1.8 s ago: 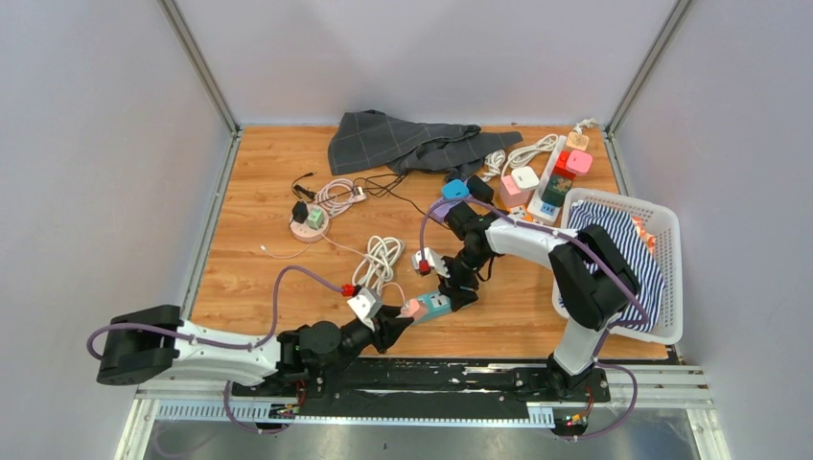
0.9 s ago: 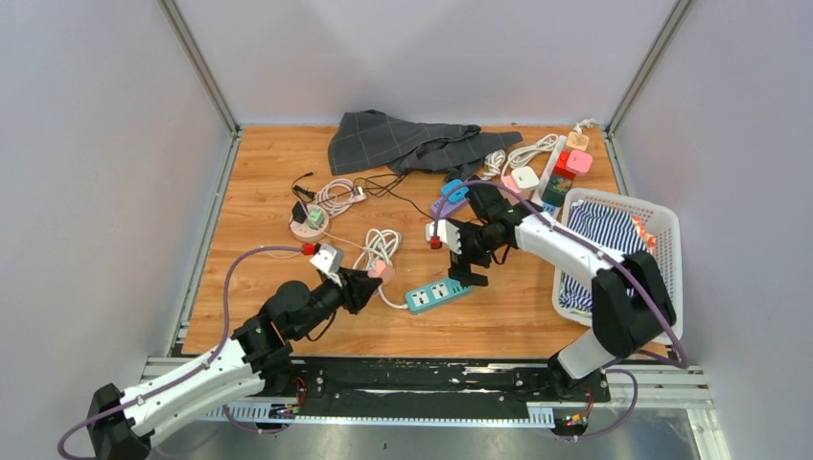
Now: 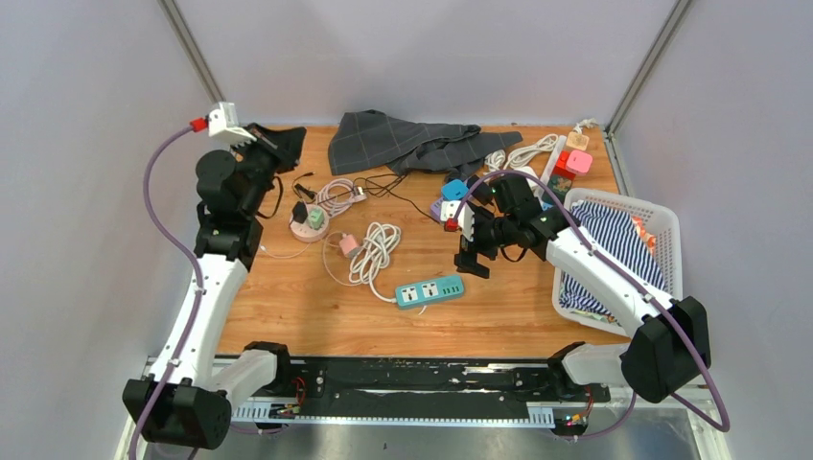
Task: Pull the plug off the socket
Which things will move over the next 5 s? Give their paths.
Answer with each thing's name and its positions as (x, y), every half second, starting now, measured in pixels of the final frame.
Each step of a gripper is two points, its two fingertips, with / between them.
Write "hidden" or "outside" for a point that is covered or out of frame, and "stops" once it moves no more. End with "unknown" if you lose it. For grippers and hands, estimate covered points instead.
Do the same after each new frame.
pink charger plug: (348, 244) hidden hidden hidden hidden hidden (313, 182) (329, 148) (351, 147) (353, 149) (349, 158)
teal power strip: (429, 291) (429, 291) (429, 291) (429, 291) (429, 291) (429, 291) (408, 287) (374, 277) (388, 276) (404, 281) (405, 286)
robot's left gripper: (303, 128)/(303, 128) (318, 180)/(326, 178) (341, 265)/(363, 257) (320, 268)/(345, 248) (329, 263)/(344, 252) (318, 256)/(334, 245) (304, 180)/(323, 174) (325, 154)/(346, 151) (349, 148)/(365, 147) (351, 155)/(364, 155) (346, 162)/(358, 161)
robot's right gripper: (457, 269)/(460, 231) (456, 269)/(459, 232) (455, 272)/(458, 234) (455, 273)/(457, 236) (455, 274)/(457, 237) (456, 273)/(458, 236) (456, 273)/(458, 235) (451, 276)/(452, 239) (397, 248)/(398, 216) (344, 238)/(342, 215) (337, 237)/(337, 219)

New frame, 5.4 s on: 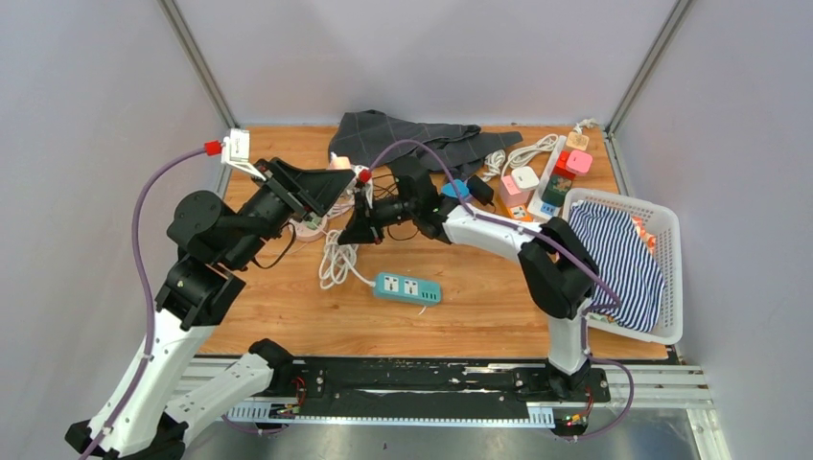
pink charger plug: (339, 165) (320, 188) (334, 195) (354, 192) (381, 195) (415, 213) (436, 239) (407, 225) (347, 188) hidden hidden
teal power strip: (406, 288) (464, 268) (500, 257) (510, 260) (525, 263) (525, 263) (525, 263) (525, 263) (525, 263) hidden hidden
round pink socket with plugs: (309, 224) (322, 232) (335, 241) (335, 241) (335, 241) (335, 241) hidden hidden (335, 241) stops
robot's left gripper: (339, 170)/(351, 169) (319, 195)/(335, 194) (330, 199)/(346, 198) (353, 191)/(368, 194) (382, 192)/(394, 200) (411, 209)/(422, 217) (436, 238)/(446, 248) (426, 235)/(434, 249) (341, 184)/(355, 189) (282, 231)/(298, 221) (249, 269)/(257, 251)
robot's right gripper: (338, 240)/(338, 240) (412, 203)/(412, 203) (431, 149)/(432, 149) (454, 106)/(454, 105) (463, 114)/(463, 113) (442, 141)/(442, 141) (419, 168)/(419, 168) (427, 190)/(427, 188) (434, 215)/(435, 213) (390, 269)/(391, 257) (397, 265)/(400, 237)

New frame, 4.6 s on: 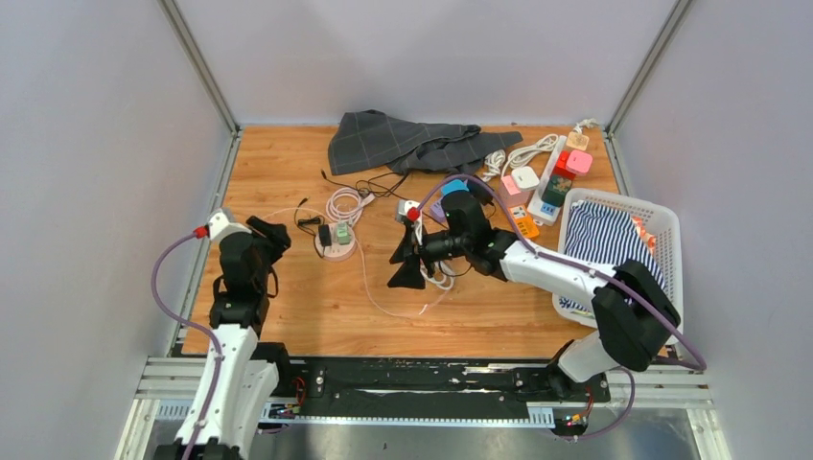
robot's left gripper: (266, 238)/(281, 225) (247, 267)/(255, 248) (237, 263)/(251, 229) (322, 233)/(347, 226) (412, 291)/(431, 315) (436, 301)/(444, 311) (422, 292)/(422, 292) (326, 215)/(326, 215) (208, 137)/(208, 137) (221, 175)/(221, 175) (234, 218)/(252, 200)
robot's right gripper: (387, 283)/(389, 261) (401, 258)/(405, 230) (414, 248)/(420, 216) (439, 240)/(445, 201) (455, 227)/(466, 190) (458, 226)/(468, 192) (459, 227)/(468, 192) (459, 227)/(468, 192) (457, 227)/(466, 194) (456, 229)/(463, 198) (456, 232)/(463, 201)

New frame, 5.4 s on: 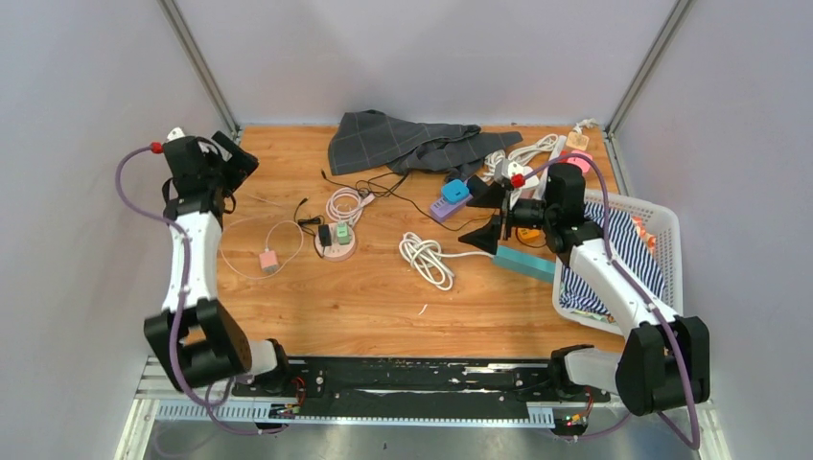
teal power strip: (525, 263) (525, 263) (525, 263) (525, 263) (523, 262) (520, 261) (513, 257) (503, 260) (495, 262) stops
robot's left gripper: (229, 185)/(254, 158) (307, 177)/(323, 166) (349, 218)/(367, 225) (343, 223)/(362, 234) (341, 222)/(360, 234) (340, 221)/(360, 233) (341, 222)/(361, 234) (362, 235)/(379, 252) (398, 262)/(413, 290) (423, 256)/(438, 288) (444, 282)/(449, 292)
robot's right gripper: (459, 237)/(466, 204) (467, 248)/(473, 210) (487, 260)/(494, 225) (502, 267)/(506, 239) (503, 266)/(504, 255) (497, 266)/(498, 255) (491, 262)/(491, 251) (478, 264)/(477, 252) (472, 270)/(469, 258) (471, 275)/(467, 262) (470, 277)/(466, 264)

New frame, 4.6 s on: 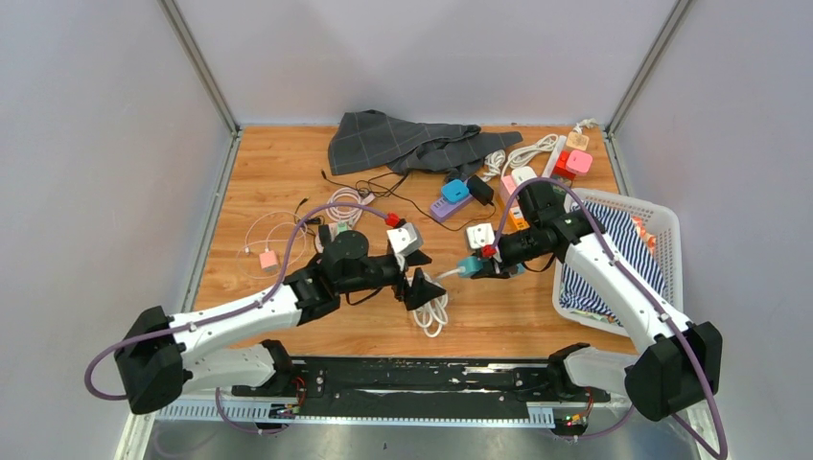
teal power strip: (490, 267) (490, 267) (447, 241) (377, 183) (291, 114) hidden hidden hidden (269, 133) hidden (276, 130)
robot's left gripper: (432, 262)/(446, 290) (447, 289)/(447, 289) (426, 269)/(426, 269) (355, 178)/(356, 178) (286, 115)/(287, 115) (240, 126)/(240, 126) (252, 147)/(253, 146) (278, 149)/(279, 147) (303, 139)/(309, 133) (286, 150)/(303, 136) (306, 181)/(329, 174)
robot's right gripper: (470, 276)/(467, 263) (470, 277)/(466, 264) (472, 292)/(462, 251) stops

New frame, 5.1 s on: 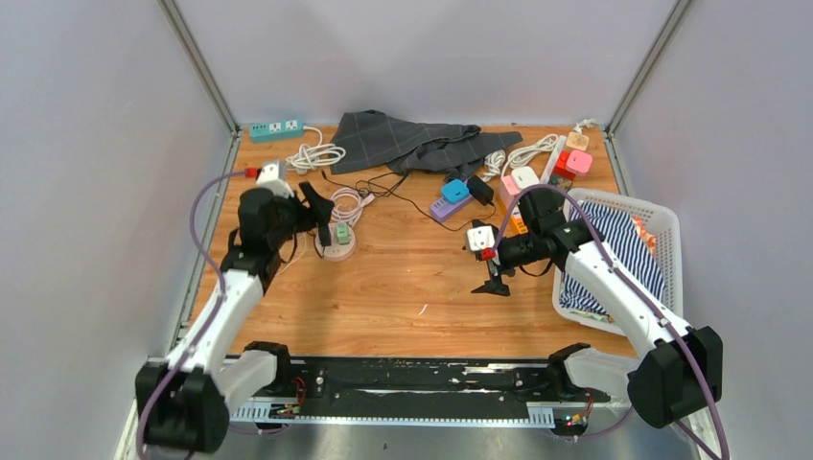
round pink socket with plugs: (335, 241) (335, 241) (335, 241) (337, 241) (344, 240) (346, 241) (346, 242) (347, 243) (368, 258) (408, 296) (443, 315)
robot's left gripper: (306, 206)/(331, 201) (295, 232)/(327, 224) (306, 233)/(331, 228) (310, 228)/(328, 224) (317, 228)/(337, 225) (321, 235)/(342, 232) (325, 236)/(343, 234) (333, 235)/(340, 234) (353, 248)/(361, 248) (397, 279)/(404, 282) (435, 300)/(441, 306)
robot's right gripper: (470, 291)/(462, 250) (471, 293)/(462, 253) (470, 294)/(462, 254) (470, 294)/(462, 255) (470, 294)/(462, 255) (470, 294)/(462, 255) (470, 294)/(461, 255) (470, 294)/(461, 255) (470, 294)/(462, 255) (478, 289)/(472, 249) (494, 310)/(490, 268)

